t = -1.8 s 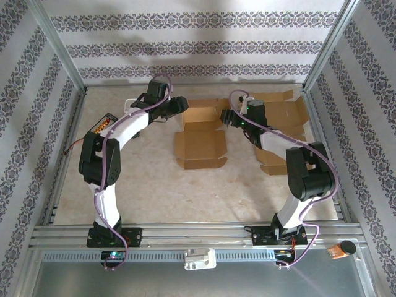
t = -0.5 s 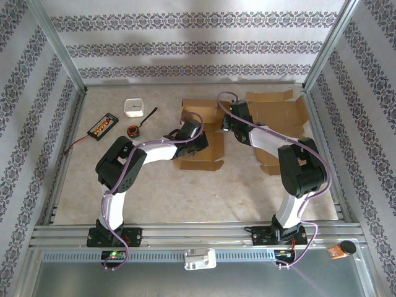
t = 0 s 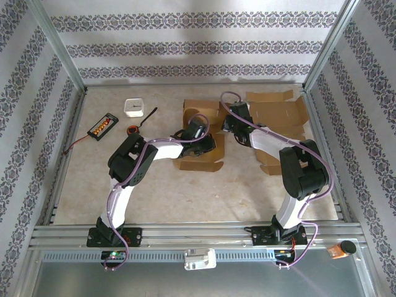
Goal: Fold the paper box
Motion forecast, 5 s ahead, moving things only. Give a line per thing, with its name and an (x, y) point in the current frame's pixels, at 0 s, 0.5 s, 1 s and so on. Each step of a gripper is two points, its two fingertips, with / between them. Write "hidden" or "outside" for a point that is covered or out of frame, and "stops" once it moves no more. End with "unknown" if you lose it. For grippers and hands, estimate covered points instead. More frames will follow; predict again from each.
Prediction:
brown cardboard box: (201, 135) (202, 135) (201, 135) (201, 134) (201, 135) (201, 138) (202, 142) (202, 142) (202, 143) (204, 144) (205, 143)
robot's left gripper: (214, 146)/(214, 146) (216, 145)/(216, 145) (213, 146)/(213, 146) (222, 143)/(222, 143) (219, 146)/(219, 146) (219, 146)/(219, 146) (213, 144)/(215, 144) (191, 122)/(198, 119) (174, 121)/(183, 114) (180, 121)/(186, 116) (181, 122)/(187, 117)
robot's right gripper: (230, 122)/(230, 122) (227, 121)/(228, 121) (229, 122)/(230, 122) (230, 121)/(230, 122) (227, 124)/(228, 124) (223, 129)/(224, 129) (222, 128)/(223, 129) (221, 129)/(222, 129) (219, 129)/(220, 130) (215, 130)/(217, 130) (204, 136)/(209, 137)

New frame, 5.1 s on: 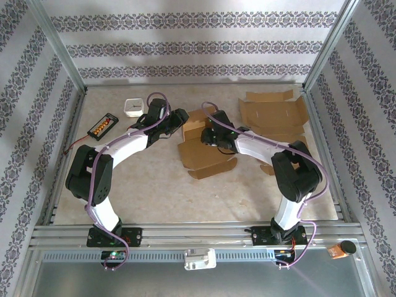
brown cardboard box: (205, 143) (206, 143) (206, 143) (207, 143) (208, 142) (210, 140) (213, 137) (210, 145) (197, 174) stops
robot's left gripper: (181, 122)/(187, 117) (180, 122)/(187, 117) (181, 122)/(187, 117) (182, 121)/(188, 116) (182, 121)/(189, 116) (182, 121)/(189, 116) (182, 121)/(189, 116) (179, 122)/(188, 115) (149, 124)/(162, 117) (147, 145)/(160, 138) (162, 160)/(174, 153)
robot's right gripper: (204, 137)/(210, 138) (218, 119)/(230, 116) (221, 127)/(230, 118) (216, 128)/(223, 117) (212, 125)/(217, 117) (216, 118)/(217, 117) (213, 115)/(215, 113) (214, 116)/(214, 116) (195, 150)/(195, 149) (195, 153)/(200, 148) (193, 145)/(195, 143)

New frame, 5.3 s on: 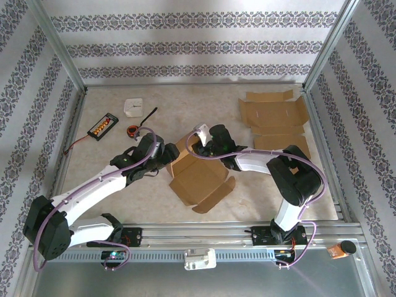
brown cardboard box: (199, 172) (204, 169) (209, 166) (216, 153) (226, 141) (211, 150) (207, 152) (207, 152) (206, 152) (205, 152) (203, 151)
robot's left gripper: (164, 159)/(176, 152) (162, 157)/(174, 150) (156, 150)/(173, 142) (140, 129)/(161, 128) (131, 135)/(153, 135) (132, 134)/(153, 135) (141, 133)/(162, 132) (162, 131)/(177, 128) (176, 137)/(188, 134) (185, 132)/(186, 132) (185, 130)/(185, 130)
robot's right gripper: (193, 145)/(196, 143) (194, 147)/(196, 145) (197, 145)/(198, 145) (212, 128)/(212, 128) (199, 140)/(198, 139) (188, 168)/(182, 166) (189, 146)/(190, 127) (229, 113)/(244, 119) (226, 131)/(235, 136) (222, 131)/(227, 133) (224, 115)/(240, 110)

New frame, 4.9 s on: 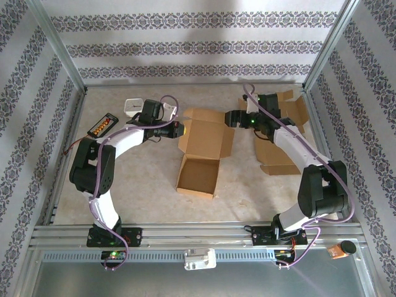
brown cardboard box: (204, 152) (202, 149) (201, 147) (202, 145) (203, 145) (204, 146) (204, 146) (203, 144) (203, 144) (208, 145) (207, 140)
robot's left gripper: (185, 131)/(185, 131) (186, 128)/(186, 128) (187, 126)/(187, 126) (179, 126)/(185, 130) (172, 125)/(179, 130) (177, 127)/(184, 135) (182, 128)/(184, 130) (183, 128)/(183, 128) (184, 128)/(184, 128) (190, 130)/(190, 130) (187, 127)/(187, 127)
robot's right gripper: (226, 118)/(241, 118) (212, 114)/(221, 104) (214, 120)/(215, 120) (207, 122)/(207, 121) (207, 126)/(208, 125) (209, 124)/(210, 123) (208, 126)/(208, 122) (222, 120)/(238, 113) (221, 130)/(234, 127) (221, 132)/(230, 131) (229, 135)/(232, 135)

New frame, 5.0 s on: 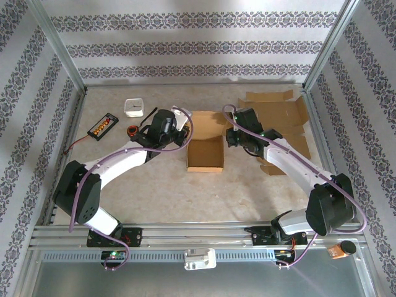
brown cardboard box: (207, 140) (207, 139) (208, 138) (207, 133) (206, 130) (207, 135) (205, 145) (204, 147) (204, 151) (204, 151) (208, 153)
robot's left gripper: (187, 127)/(187, 127) (187, 125)/(187, 125) (187, 126)/(187, 126) (188, 121)/(188, 121) (188, 119)/(188, 119) (188, 128)/(188, 128) (186, 133)/(194, 134) (181, 141)/(191, 143) (171, 131)/(179, 129) (173, 156)/(177, 147) (183, 153)/(185, 148)
robot's right gripper: (229, 135)/(232, 135) (230, 129)/(244, 126) (227, 124)/(233, 122) (228, 121)/(229, 121) (222, 120)/(223, 120) (222, 127)/(223, 127) (222, 135)/(224, 134) (217, 138)/(227, 137) (222, 119)/(235, 118) (213, 116)/(222, 117) (217, 140)/(223, 141)

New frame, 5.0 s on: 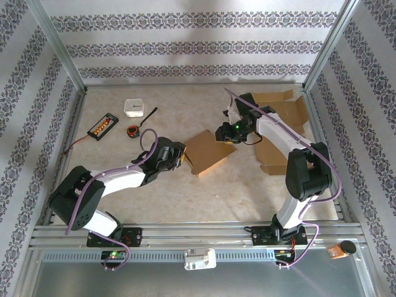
brown cardboard box: (208, 153) (208, 153) (209, 153) (202, 157) (200, 159) (202, 156) (206, 150) (207, 148) (207, 148) (203, 148) (188, 147)
robot's left gripper: (183, 154)/(185, 148) (178, 149)/(180, 143) (176, 158)/(182, 148) (182, 157)/(185, 153) (177, 149)/(184, 143) (170, 150)/(179, 142) (181, 150)/(189, 141) (187, 143)/(192, 132) (192, 141)/(201, 131) (192, 142)/(198, 136) (173, 145)/(177, 135)
robot's right gripper: (217, 140)/(223, 141) (217, 136)/(228, 137) (215, 140)/(225, 142) (214, 155)/(223, 155) (214, 149)/(221, 151) (217, 150)/(218, 150) (223, 146)/(223, 146) (222, 148)/(222, 148) (222, 148)/(222, 148) (219, 142)/(227, 144) (192, 170)/(199, 148)

